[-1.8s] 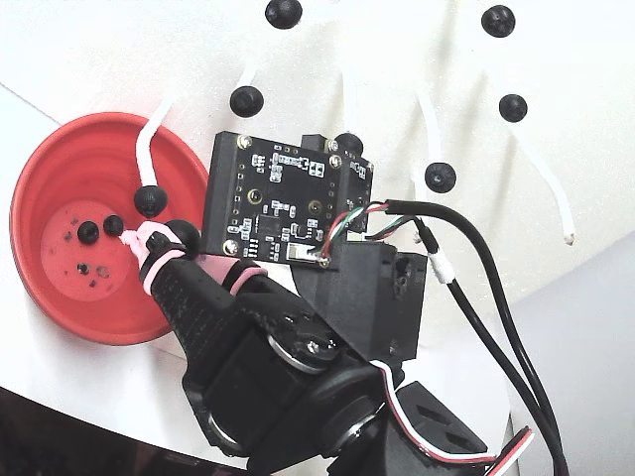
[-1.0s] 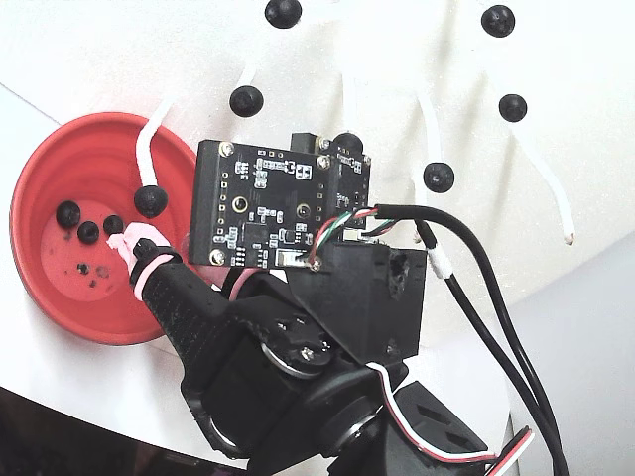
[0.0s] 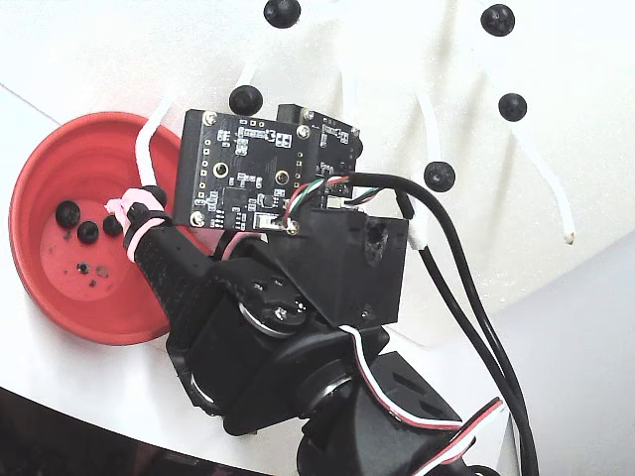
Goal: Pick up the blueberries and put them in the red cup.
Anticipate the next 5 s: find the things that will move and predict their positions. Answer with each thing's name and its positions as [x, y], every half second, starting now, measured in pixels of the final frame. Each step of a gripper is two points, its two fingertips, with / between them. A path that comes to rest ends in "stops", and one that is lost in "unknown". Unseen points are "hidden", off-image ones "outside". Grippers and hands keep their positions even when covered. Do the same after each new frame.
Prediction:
blueberry: [151, 200] [151, 200] [151, 200] [151, 200] [153, 201] [163, 200] [176, 213] hidden hidden [72, 286] [71, 286]
black gripper with pink fingertips: [132, 196]/[181, 222] [128, 194]/[176, 218] [125, 191]/[172, 214] [121, 188]/[168, 210] [131, 190]/[167, 211] [140, 187]/[177, 208] [150, 200]/[190, 223] [143, 227]/[189, 250] [129, 249]/[183, 272] [165, 240]/[218, 258] [209, 229]/[259, 245]

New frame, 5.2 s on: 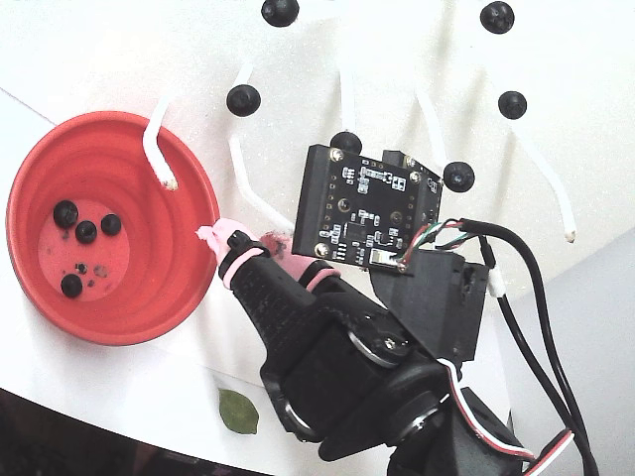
blueberry: [458, 177] [447, 176] [438, 175] [437, 175] [437, 177] [437, 178] [436, 178] [436, 176] [436, 175] [429, 176] [421, 178]
black gripper with pink fingertips: [223, 225]/[273, 242] [291, 210]/[337, 228] [333, 195]/[376, 215] [333, 180]/[376, 201] [331, 163]/[374, 184] [328, 145]/[372, 168] [328, 134]/[372, 159] [330, 128]/[372, 155] [332, 121]/[373, 151] [321, 120]/[365, 149] [308, 119]/[354, 149]

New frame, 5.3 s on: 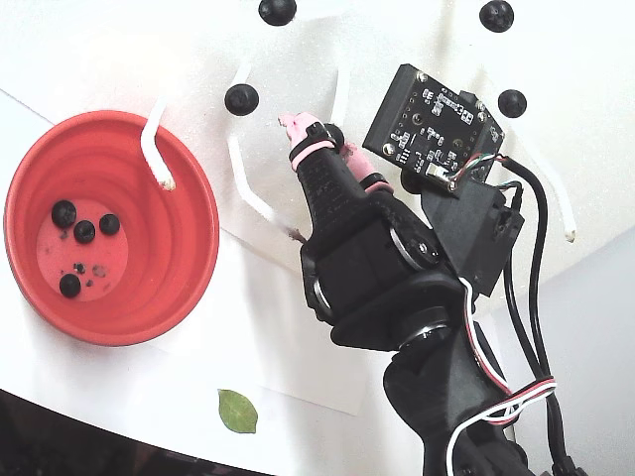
blueberry: [329, 139] [335, 140] [335, 140] [331, 155] [332, 177] [315, 203] [286, 231] [241, 245] [191, 248] [134, 225] [88, 206]
blueberry: [416, 178] [415, 177] [415, 177] [417, 183] hidden hidden hidden hidden [436, 191] stops
black gripper with pink fingertips: [300, 119]/[348, 149] [309, 117]/[351, 145] [310, 118]/[351, 146] [305, 134]/[347, 160] [304, 157]/[349, 182] [284, 184]/[332, 206] [252, 213]/[303, 233] [208, 229]/[258, 246] [174, 240]/[221, 254] [185, 243]/[237, 257] [209, 247]/[262, 260]

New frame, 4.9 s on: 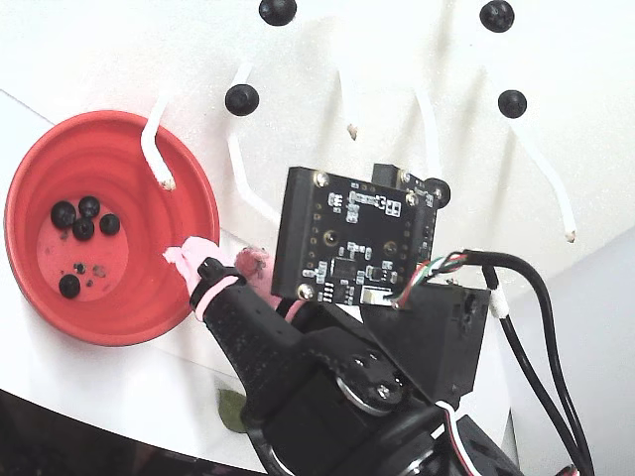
blueberry: [436, 193] [436, 182] [437, 171] [438, 180] [437, 186] [438, 180] [437, 172] stops
black gripper with pink fingertips: [195, 246]/[249, 259] [267, 249]/[316, 263] [339, 252]/[383, 267] [398, 261]/[439, 277] [426, 251]/[466, 268] [420, 226]/[461, 245] [425, 199]/[467, 219] [416, 185]/[460, 205] [408, 177]/[453, 197] [407, 168]/[453, 192] [405, 159]/[454, 187]

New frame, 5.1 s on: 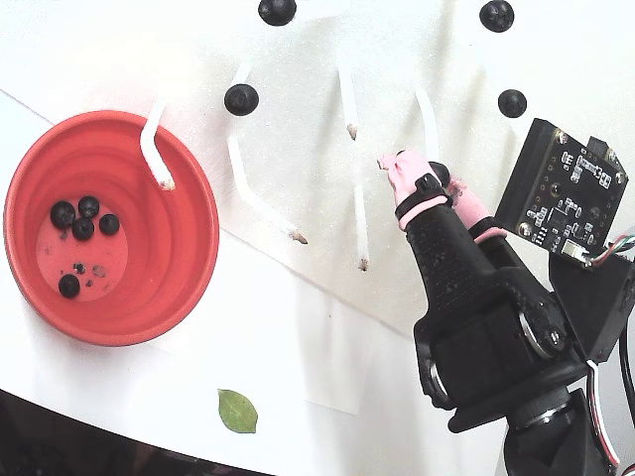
blueberry: [435, 176] [436, 176] [440, 177] [456, 182] [459, 201] [397, 252] [315, 282] [260, 279] [205, 277] [159, 270] [88, 275]
black gripper with pink fingertips: [405, 158]/[454, 185] [409, 160]/[455, 184] [415, 162]/[459, 186] [431, 166]/[474, 191] [432, 186]/[477, 208] [368, 242]/[419, 257] [284, 275]/[341, 287] [229, 273]/[285, 287] [175, 272]/[228, 288] [163, 252]/[219, 268] [148, 238]/[206, 251]

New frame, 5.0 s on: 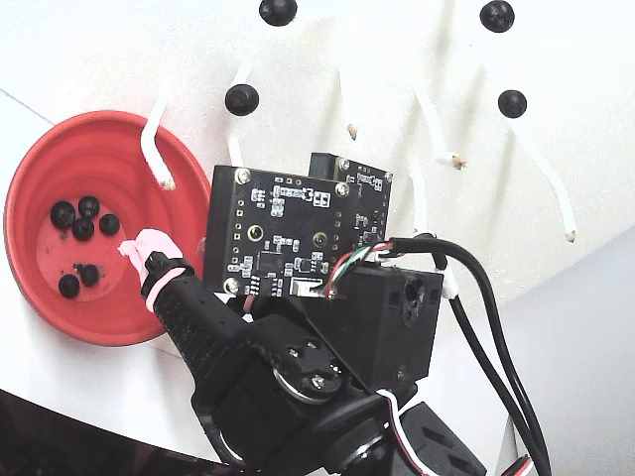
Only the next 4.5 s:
blueberry: [88, 275] [97, 245] stops
black gripper with pink fingertips: [148, 238]/[206, 251] [192, 221]/[250, 235] [235, 207]/[289, 221] [256, 187]/[310, 201] [253, 160]/[309, 177] [242, 136]/[297, 156] [214, 128]/[264, 146] [212, 115]/[261, 135] [211, 102]/[258, 123] [207, 95]/[249, 116]

